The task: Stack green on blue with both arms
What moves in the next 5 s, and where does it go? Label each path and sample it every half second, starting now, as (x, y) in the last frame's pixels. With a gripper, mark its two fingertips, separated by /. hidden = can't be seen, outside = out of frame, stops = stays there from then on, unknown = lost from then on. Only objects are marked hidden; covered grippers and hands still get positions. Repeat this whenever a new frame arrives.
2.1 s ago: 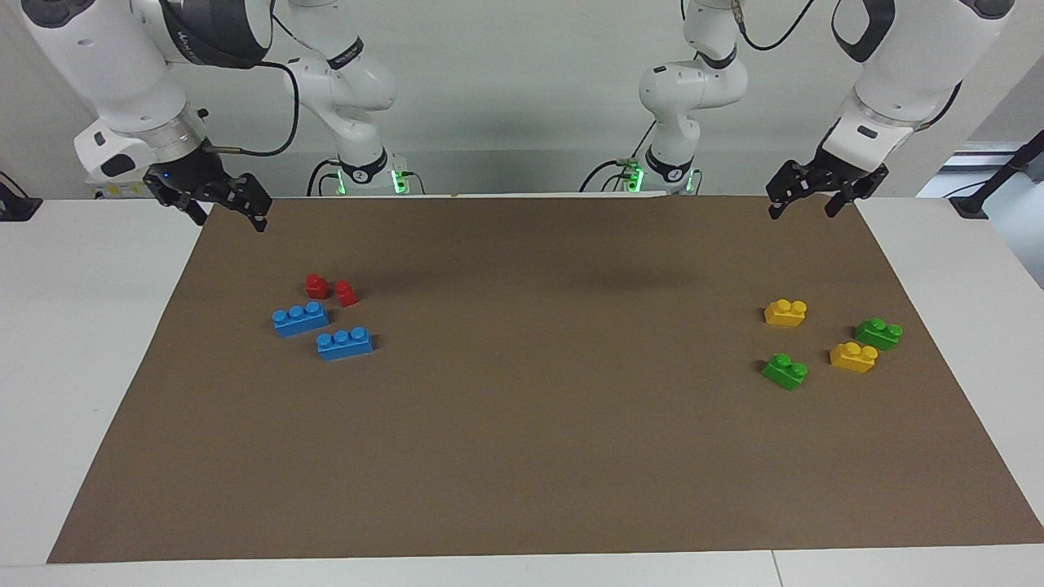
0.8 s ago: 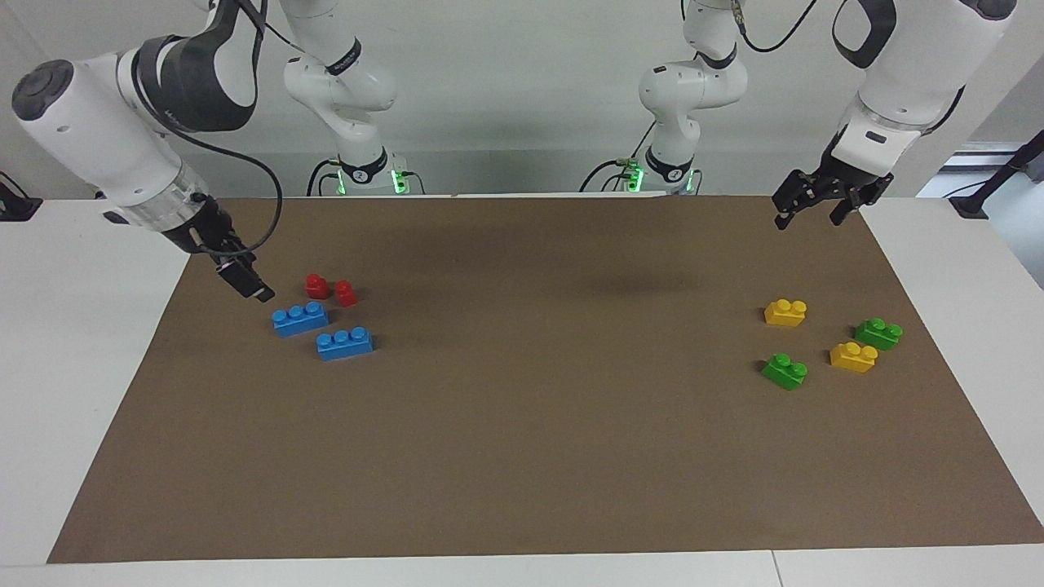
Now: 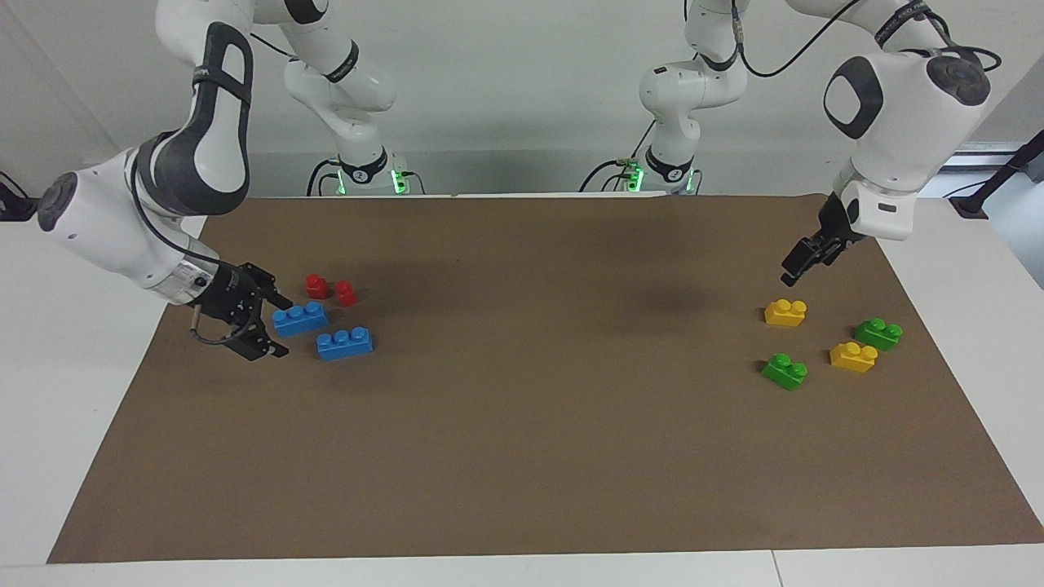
long blue brick: (344, 342) (344, 342) (344, 342) (344, 342) (343, 343) (365, 344) (436, 339) (517, 331) (574, 326) stops
green brick: (785, 372) (785, 372) (785, 372) (785, 372) (785, 372) (784, 372) (783, 369) (756, 348) (665, 303) (614, 303) (598, 309)
robot's left gripper: (792, 315)/(819, 289) (803, 363)/(813, 329) (794, 388)/(803, 353) (790, 394)/(798, 360) (794, 394)/(802, 360) (794, 388)/(797, 376) (794, 385)/(798, 373) (761, 342)/(762, 328) (679, 316)/(678, 301) (621, 315)/(620, 302) (604, 323)/(603, 310)
robot's right gripper: (305, 310)/(304, 352) (317, 311)/(319, 352) (319, 320)/(319, 359) (325, 322)/(325, 361) (327, 335)/(326, 360) (322, 343)/(320, 358) (452, 338)/(452, 353) (549, 312)/(550, 327) (556, 323)/(557, 337) stops

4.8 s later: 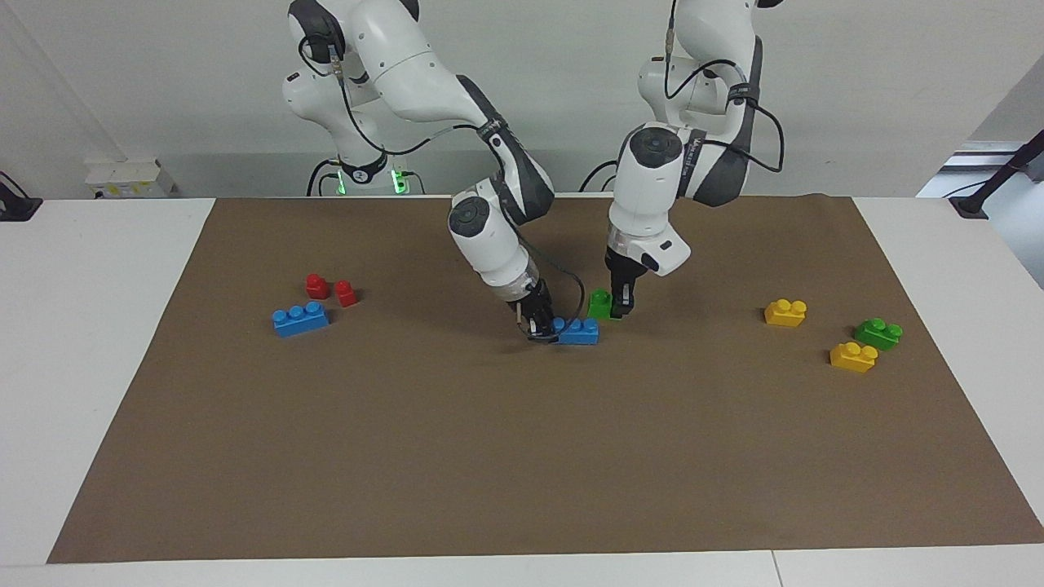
green brick: (604, 305) (585, 317) stops
robot's left gripper: (608, 321)/(607, 309) (598, 328)/(597, 315) (594, 331)/(593, 319) (598, 338)/(596, 313) (652, 338)/(649, 303) (722, 337)/(727, 302) (778, 318)/(808, 291) (787, 269)/(835, 257) (784, 231)/(836, 223) (779, 215)/(831, 208) (778, 203)/(831, 199)
robot's right gripper: (555, 328)/(555, 341) (555, 328)/(555, 341) (555, 328)/(555, 341) (555, 328)/(555, 342) (534, 327)/(531, 359) (429, 320)/(443, 356) (289, 286)/(329, 300) (232, 235)/(285, 240) stops

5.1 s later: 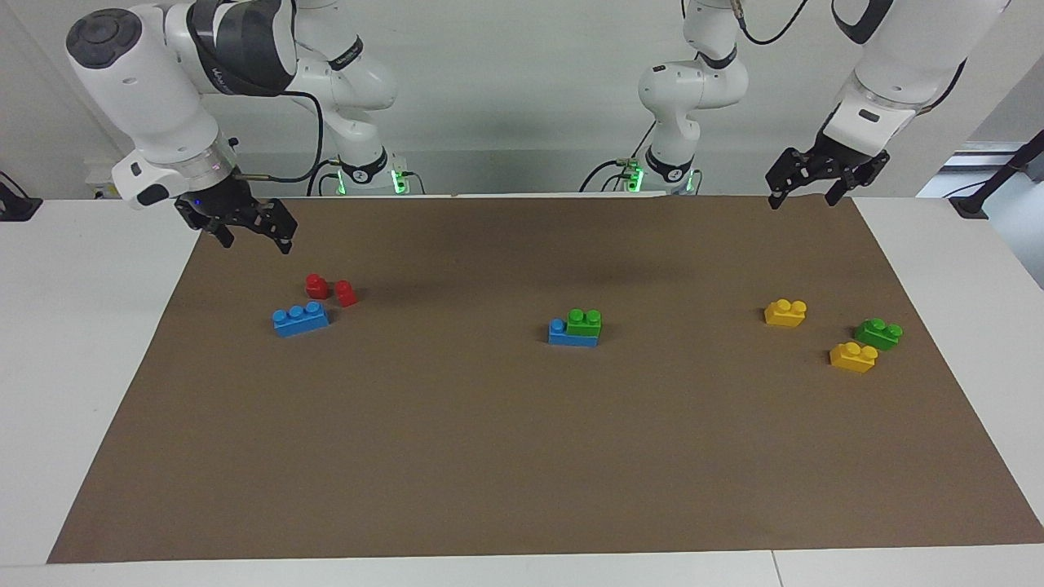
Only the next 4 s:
robot's left gripper: (778, 204)/(830, 200) (775, 215)/(827, 211) (783, 203)/(837, 200) (786, 196)/(840, 193) (787, 195)/(841, 193) (788, 195)/(842, 193) (789, 195)/(843, 193) (797, 197)/(850, 194) (799, 197)/(853, 194)

